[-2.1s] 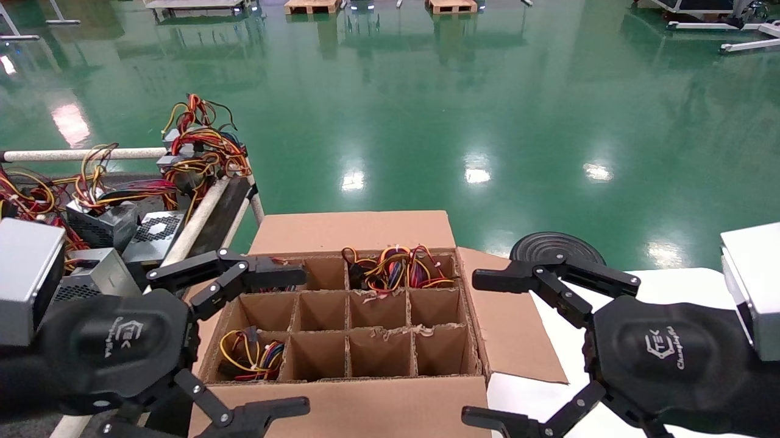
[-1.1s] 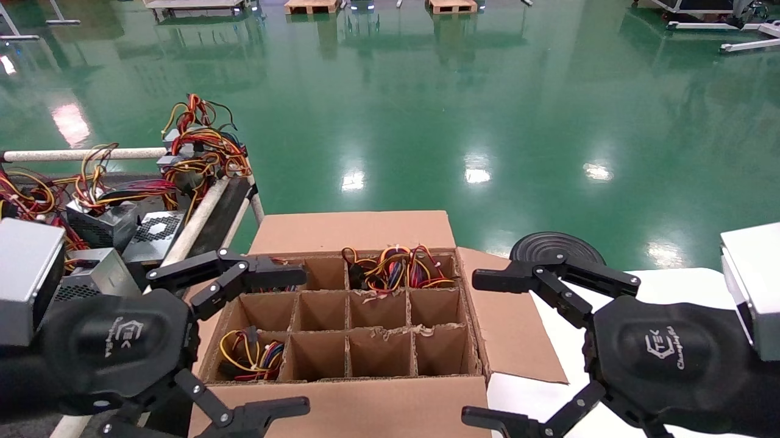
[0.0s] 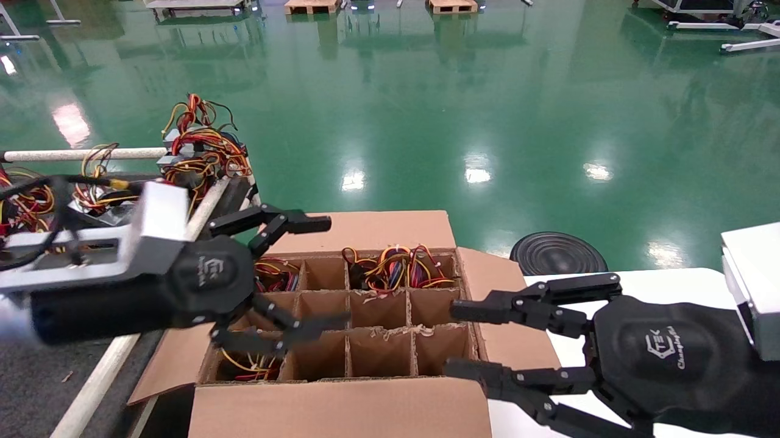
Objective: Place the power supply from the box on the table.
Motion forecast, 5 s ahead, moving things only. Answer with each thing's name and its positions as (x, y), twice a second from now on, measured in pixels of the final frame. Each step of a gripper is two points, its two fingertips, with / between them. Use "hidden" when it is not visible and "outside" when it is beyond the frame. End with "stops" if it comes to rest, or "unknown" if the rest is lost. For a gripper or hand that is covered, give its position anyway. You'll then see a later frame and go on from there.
robot's left gripper: (347, 318)/(333, 243) (373, 287)/(357, 225) (385, 286)/(370, 229) (383, 286)/(369, 231) (381, 261)/(367, 209) (386, 249)/(372, 200) (399, 254)/(384, 206) (401, 262)/(388, 215) stops
robot's right gripper: (546, 411)/(546, 332) (537, 382)/(537, 353) (536, 370)/(536, 364) stops

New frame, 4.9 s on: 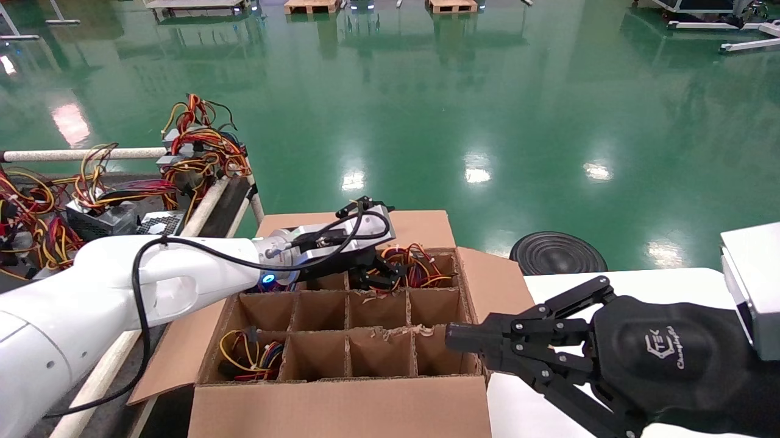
grey power supply with coloured cables: (428, 281) (428, 281) (428, 281) (428, 281) (428, 281) (428, 281) (428, 281) (428, 281) (427, 277) (428, 252) (430, 215)
robot's left gripper: (404, 265)/(393, 219) (407, 268)/(395, 223) (411, 273)/(400, 228) (415, 277)/(405, 232) (421, 279)/(411, 233) (424, 277)/(415, 235) (427, 265)/(421, 241) (426, 256)/(424, 248) (427, 235)/(426, 233) (432, 182)/(431, 179) (441, 99)/(440, 96)

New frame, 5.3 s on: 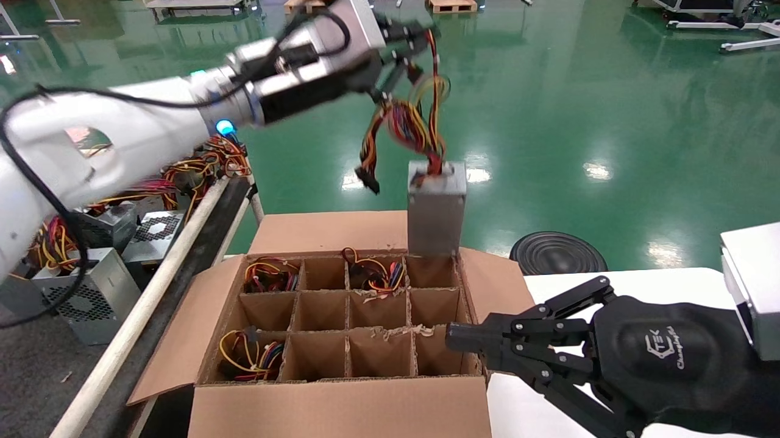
grey power supply with coloured cables: (431, 192) (394, 125) (325, 79) (216, 44) (98, 38) hidden hidden hidden hidden hidden hidden
robot's left gripper: (438, 31)/(437, 27) outside outside outside outside outside outside outside outside outside outside

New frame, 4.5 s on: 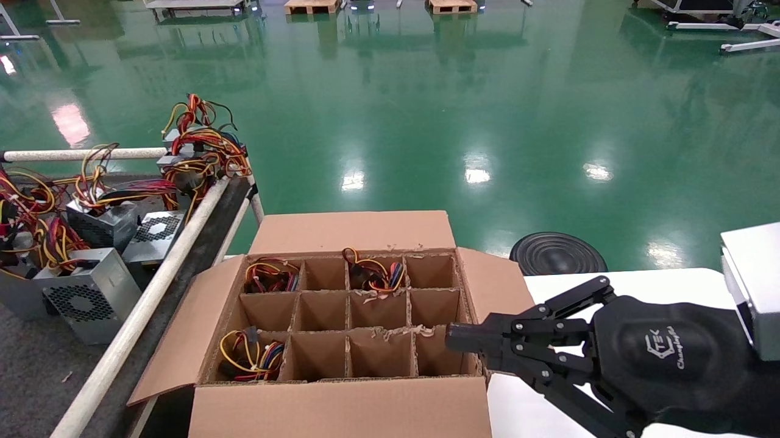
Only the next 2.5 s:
grey power supply with coloured cables: hidden hidden (8, 343) (29, 377) stops

